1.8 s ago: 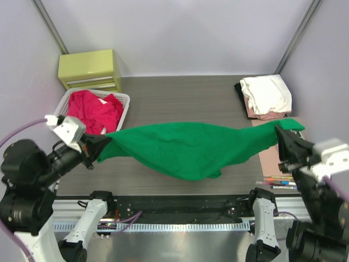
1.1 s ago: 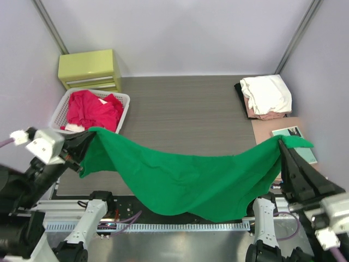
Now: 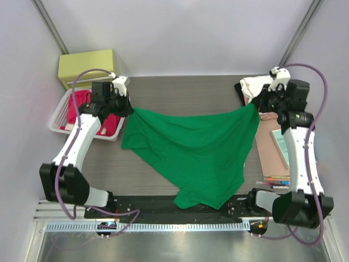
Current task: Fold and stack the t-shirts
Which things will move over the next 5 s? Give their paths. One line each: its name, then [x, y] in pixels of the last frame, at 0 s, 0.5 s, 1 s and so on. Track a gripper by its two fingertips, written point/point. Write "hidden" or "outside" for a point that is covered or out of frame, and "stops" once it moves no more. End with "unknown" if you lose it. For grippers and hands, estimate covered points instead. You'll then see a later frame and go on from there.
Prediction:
green t-shirt: [196, 150] [192, 127] [192, 122] stops
robot's left gripper: [133, 111]/[133, 111] [137, 90]/[137, 90] [131, 83]/[143, 85] [125, 93]/[138, 95] [124, 106]/[124, 106] [89, 105]/[89, 105] [86, 112]/[86, 112] [86, 115]/[86, 115] [84, 116]/[84, 116] [72, 120]/[96, 117] [71, 120]/[96, 117]
robot's right gripper: [253, 100]/[253, 100] [246, 76]/[246, 76] [240, 72]/[255, 71] [254, 72]/[275, 72] [240, 127]/[240, 127] [202, 124]/[202, 124] [187, 131]/[187, 131] [187, 141]/[187, 141] [190, 141]/[190, 141] [190, 138]/[202, 125] [185, 142]/[197, 131]

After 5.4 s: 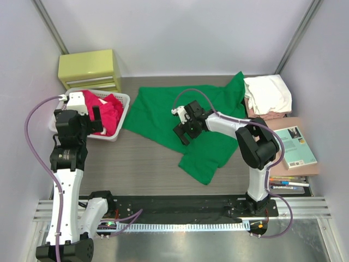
green t-shirt: [192, 123] [194, 128] [210, 138] stops
robot's left gripper: [72, 120]/[96, 118] [73, 120]/[97, 118] [78, 118]/[102, 117] [87, 121]/[110, 122] [119, 129]/[132, 137] [136, 148]/[146, 145] [141, 157]/[154, 155] [146, 159]/[159, 157] [157, 162]/[157, 162] [154, 158]/[154, 158] [150, 154]/[150, 154]
robot's right gripper: [183, 143]/[195, 132] [190, 150]/[201, 138] [213, 157]/[225, 146] [211, 145]/[224, 134] [255, 111]/[284, 99] [247, 124]/[271, 114] [245, 126]/[267, 116] [245, 124]/[268, 115] [244, 123]/[267, 114] [236, 131]/[255, 120] [229, 145]/[246, 136]

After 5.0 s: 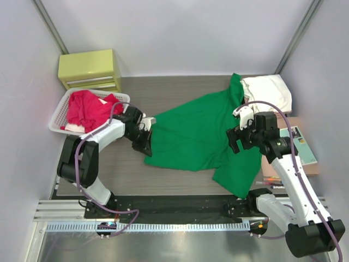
green t-shirt: [209, 138] [202, 134] [203, 132] [201, 130] [197, 126] [194, 122] [194, 122] [194, 122] [194, 122] [194, 116] [184, 115]
robot's left gripper: [151, 155]/[151, 155] [139, 139]/[139, 139] [142, 130]/[142, 130] [137, 112]/[137, 112] [135, 100]/[135, 100] [134, 95]/[134, 95] [133, 102]/[133, 102] [131, 102]/[131, 102] [131, 103]/[131, 103] [132, 109]/[132, 109] [116, 98]/[116, 98]
robot's right gripper: [230, 144]/[246, 134] [231, 149]/[245, 138] [232, 160]/[241, 148] [230, 162]/[239, 152] [228, 164]/[236, 152] [216, 155]/[223, 144] [204, 178]/[207, 165] [199, 189]/[199, 177] [193, 179]/[193, 179] [198, 135]/[198, 135] [256, 106]/[256, 106]

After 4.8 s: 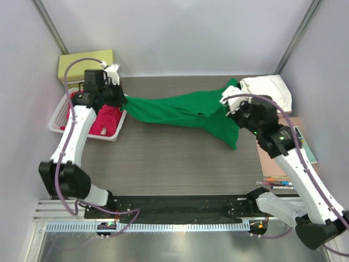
green t-shirt: [194, 111] [172, 121] [182, 139] [183, 142] [175, 127] [187, 130] [201, 133] [200, 134] [195, 135] [189, 136] [193, 136]
robot's left gripper: [126, 101]/[126, 101] [96, 107]/[96, 107] [85, 101]/[85, 101] [85, 111]/[85, 111] [74, 108]/[74, 108] [73, 93]/[74, 93] [84, 105]/[84, 105] [101, 99]/[101, 99] [117, 113]/[117, 113] [118, 111]/[118, 111] [83, 104]/[83, 104]
robot's right gripper: [233, 109]/[233, 109] [281, 96]/[281, 96] [304, 85]/[304, 85] [312, 90]/[312, 90] [311, 58]/[311, 58] [338, 49]/[338, 49] outside [313, 67]/[313, 67] [271, 99]/[271, 99] [281, 95]/[281, 95] [337, 94]/[337, 94]

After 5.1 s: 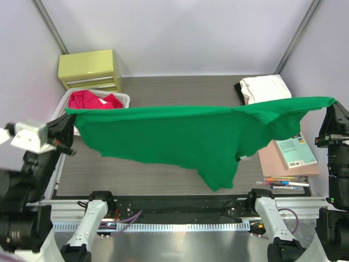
green t-shirt: [194, 135] [188, 139] [184, 137] [188, 137] stops
robot's left gripper: [75, 108]/[75, 108] [100, 100]/[100, 100] [125, 99]/[125, 99] [122, 84]/[136, 87] [119, 94]/[135, 100] [136, 133]/[138, 133] [133, 131]/[133, 131] [134, 130]/[134, 130] [133, 129]/[133, 129] [130, 125]/[130, 125] [127, 123]/[128, 123]
robot's right gripper: [334, 96]/[335, 96] [326, 68]/[327, 68] [267, 84]/[267, 84] [250, 78]/[269, 76] [249, 92]/[272, 88] [247, 127]/[250, 126] [241, 142]/[241, 142] [227, 160]/[227, 160] [222, 166]/[222, 165] [221, 146]/[221, 146] [213, 127]/[213, 127]

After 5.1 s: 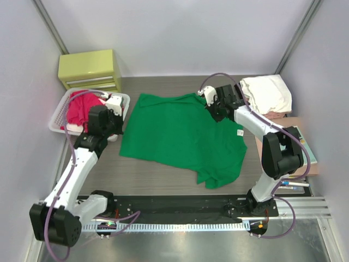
green t-shirt: [188, 137] [188, 137] [188, 137] [188, 136] [185, 133] [183, 126] stops
robot's left gripper: [122, 121]/[123, 121] [92, 114]/[109, 115] [80, 118]/[103, 118] [80, 121]/[103, 121] [81, 121]/[103, 122] [81, 121]/[103, 122] [82, 121]/[104, 122] [86, 121]/[108, 122] [90, 121]/[111, 123] stops
robot's right gripper: [213, 117]/[213, 117] [197, 120]/[210, 107] [190, 132]/[201, 119] [187, 136]/[197, 124] [182, 128]/[192, 117] [183, 116]/[194, 106] [184, 123]/[195, 112] [206, 124]/[220, 106] [224, 157]/[224, 157] [214, 170]/[218, 159] [199, 176]/[202, 165]

